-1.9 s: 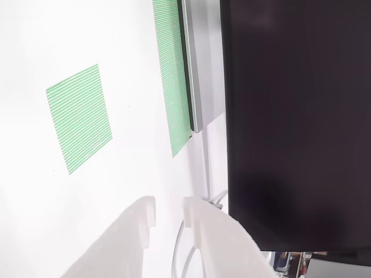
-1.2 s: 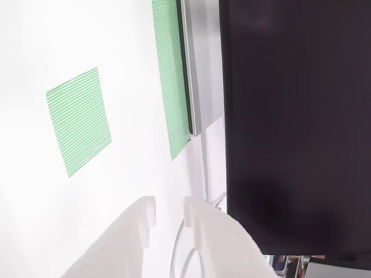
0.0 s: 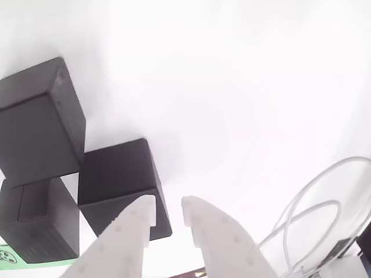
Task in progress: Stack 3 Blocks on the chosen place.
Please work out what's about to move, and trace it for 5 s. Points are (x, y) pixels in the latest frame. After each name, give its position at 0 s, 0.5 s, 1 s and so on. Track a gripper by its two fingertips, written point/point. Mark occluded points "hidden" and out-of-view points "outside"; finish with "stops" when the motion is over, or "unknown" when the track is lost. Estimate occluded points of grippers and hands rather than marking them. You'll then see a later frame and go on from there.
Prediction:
smooth black cube: (39, 123) (203, 130) (202, 175) (236, 173) (249, 179) (242, 197) (229, 200) stops
smooth black cube: (123, 190) (254, 233) (233, 264) (261, 262) (272, 264) (272, 273) hidden hidden hidden hidden hidden
black cube with seam: (39, 219) (128, 232) (101, 251) (135, 255) (154, 262) (157, 270) (130, 272) (61, 269) hidden hidden hidden
white gripper: (152, 196)/(184, 197) (152, 196)/(274, 191) (152, 196)/(320, 195) (152, 196)/(329, 196) (152, 196)/(329, 196) (152, 196)/(326, 196) (152, 196)/(312, 194) (150, 195)/(307, 193) stops

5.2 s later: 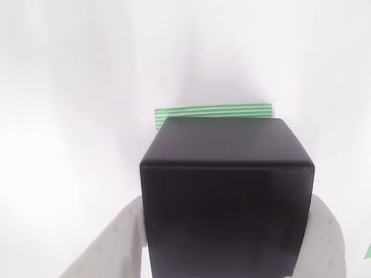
smooth black cube: (227, 199) (230, 193) (226, 180) (278, 116) (366, 32) hidden hidden hidden hidden hidden hidden
smooth black cube: hidden hidden hidden (15, 236) (115, 161) (203, 174) (215, 126) (239, 166) (245, 183) (225, 179) (225, 179)
black cube with seam: hidden hidden hidden hidden (24, 156) (77, 193) (72, 155) (72, 186) (63, 200) (50, 196) (15, 188)
white gripper: (150, 195)/(307, 193) (152, 196)/(313, 194) (152, 196)/(326, 196) (152, 196)/(328, 196) (152, 196)/(328, 196) (152, 196)/(326, 196) (152, 196)/(325, 196) (152, 196)/(325, 196) (152, 196)/(325, 196) (150, 195)/(305, 193) (150, 195)/(305, 193)

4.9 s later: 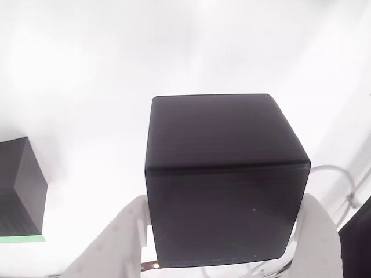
smooth black cube: hidden (227, 75) (233, 86) (233, 93) (223, 93) (213, 93) hidden hidden hidden hidden hidden
smooth black cube: (225, 179) (225, 179) (225, 179) (225, 177) (227, 171) (228, 164) hidden hidden hidden hidden hidden
black cube with seam: (15, 188) hidden hidden hidden hidden hidden hidden (130, 138) (226, 133) (239, 156) (231, 183)
white gripper: (150, 195)/(305, 193) (150, 195)/(305, 193) (150, 195)/(305, 193) (150, 195)/(308, 194) (151, 195)/(316, 194) (151, 195)/(323, 195) (152, 196)/(323, 196) (152, 196)/(324, 196) (152, 196)/(327, 196) (152, 196)/(325, 196) (151, 196)/(316, 195)

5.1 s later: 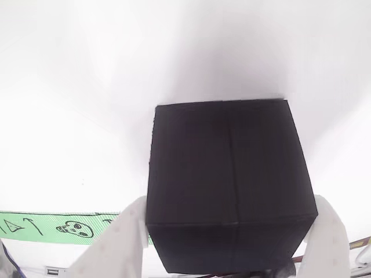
smooth black cube: hidden hidden hidden hidden hidden (285, 72) (267, 78) (264, 56) (262, 36) (246, 58) (260, 69)
black cube with seam: (229, 188) (227, 186) (227, 186) (227, 186) (228, 200) (228, 202) stops

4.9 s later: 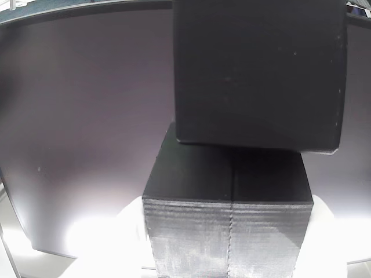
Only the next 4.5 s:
smooth black cube: hidden hidden hidden hidden hidden hidden hidden (65, 118) (99, 112) (108, 110)
smooth black cube: (260, 69) (259, 69) (278, 61) (285, 38) hidden hidden (9, 41) (119, 93) (183, 98) (193, 98)
black cube with seam: (228, 204) (230, 201) (234, 191) (244, 140) (243, 46) (151, 85) (58, 125) (211, 139) (284, 141) (294, 141)
white gripper: (150, 195)/(311, 195) (151, 196)/(314, 195) (152, 196)/(323, 196) (153, 196)/(326, 197) (153, 197)/(296, 195) (153, 197)/(238, 197) (153, 197)/(180, 198) stops

